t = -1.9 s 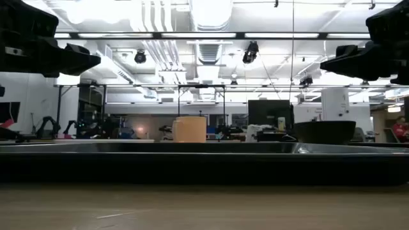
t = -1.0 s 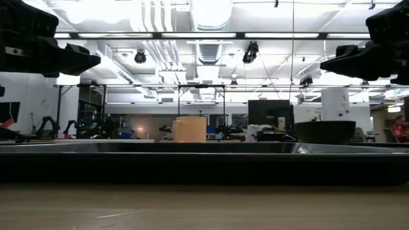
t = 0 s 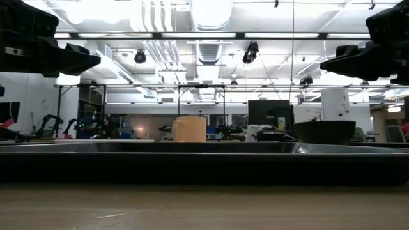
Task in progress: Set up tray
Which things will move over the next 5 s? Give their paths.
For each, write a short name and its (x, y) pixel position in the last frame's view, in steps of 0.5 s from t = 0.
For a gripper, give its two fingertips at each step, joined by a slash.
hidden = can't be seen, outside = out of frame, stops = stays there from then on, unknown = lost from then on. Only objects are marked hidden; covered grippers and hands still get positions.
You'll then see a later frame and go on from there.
robot's left gripper: (98, 67)/(91, 67) (98, 67)/(91, 67) (98, 67)/(91, 67) (98, 67)/(91, 67) (98, 67)/(91, 67) (98, 67)/(91, 67) (98, 67)/(91, 67) (98, 67)/(91, 67) (102, 66)/(96, 65) (110, 41)/(110, 42) (108, 29)/(108, 30)

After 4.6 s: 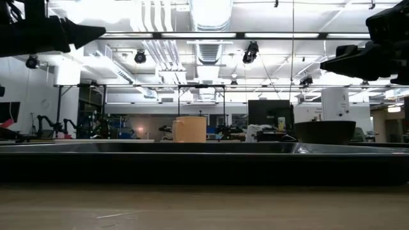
peach mug: (190, 132) (190, 132) (190, 132) (190, 132) (190, 132) (190, 132) (190, 132) (190, 132) (189, 132) (188, 131) (183, 122)
robot's left gripper: (109, 34)/(109, 35) (108, 27)/(109, 26) (128, 35)/(130, 35) (153, 71)/(155, 70) (173, 86)/(175, 85) (185, 101)/(186, 101) (191, 106)/(192, 107) (190, 110)/(192, 110) (193, 122)/(195, 123) (193, 123)/(193, 123) (187, 110)/(187, 110)

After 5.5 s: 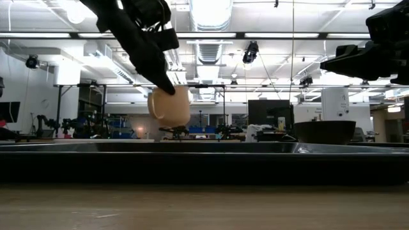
peach mug: (170, 107) (158, 117) (145, 125) (133, 127) (122, 128) (116, 129) stops
robot's left gripper: (174, 93)/(174, 93) (164, 102)/(164, 102) (154, 110)/(154, 110) (137, 111)/(137, 111) (129, 112)/(129, 112) (127, 112)/(127, 112) (126, 112)/(127, 112) (126, 113)/(127, 112) (126, 113)/(126, 112) (122, 115)/(122, 115) (116, 119)/(118, 116)

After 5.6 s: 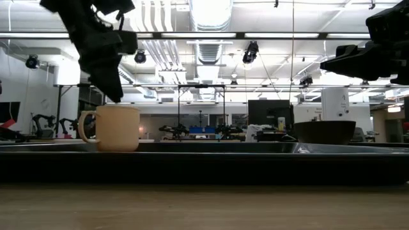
white plate: (104, 142) (104, 142) (104, 142) (104, 142) (104, 142) (104, 142) (104, 142) (105, 142) (106, 142) (114, 140) (146, 130)
robot's left gripper: (120, 100)/(122, 97) (107, 89)/(107, 91) (122, 92)/(128, 94) (147, 112)/(154, 114) (155, 120)/(163, 124) (152, 127)/(161, 132) (146, 135)/(154, 139) (147, 140)/(153, 143) (149, 142)/(150, 142) (151, 141)/(151, 141) (164, 127)/(164, 127)

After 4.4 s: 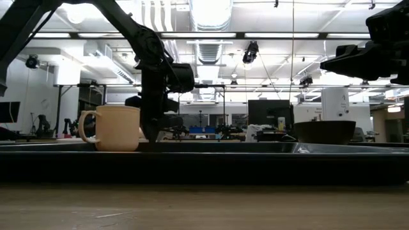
white plate: (107, 142) (139, 132) (169, 124) (184, 124) (195, 120) (214, 111) (222, 104) (197, 109) (139, 111) (118, 119) (98, 127)
robot's left gripper: (151, 142)/(151, 142) (158, 134)/(158, 134) (190, 103)/(190, 103) (188, 111)/(188, 111) (195, 106)/(195, 106) (203, 96)/(203, 96) (197, 84)/(197, 84) (160, 82)/(160, 82) (106, 80)/(106, 80) (73, 103)/(73, 103) (55, 113)/(55, 113)

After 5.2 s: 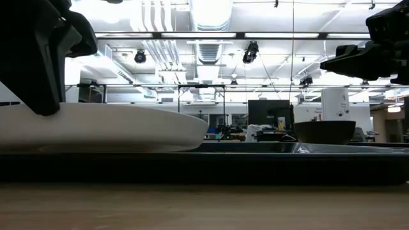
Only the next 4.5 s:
white plate: (89, 130) (89, 141) (89, 149) stops
robot's left gripper: (53, 113)/(53, 113) (41, 117)/(35, 117) (45, 118)/(26, 118) (58, 111)/(36, 110) (121, 54)/(103, 48) (143, 39)/(135, 32) (126, 53)/(119, 46) (109, 42)/(102, 36) (91, 30)/(82, 23) (84, 38)/(75, 33)

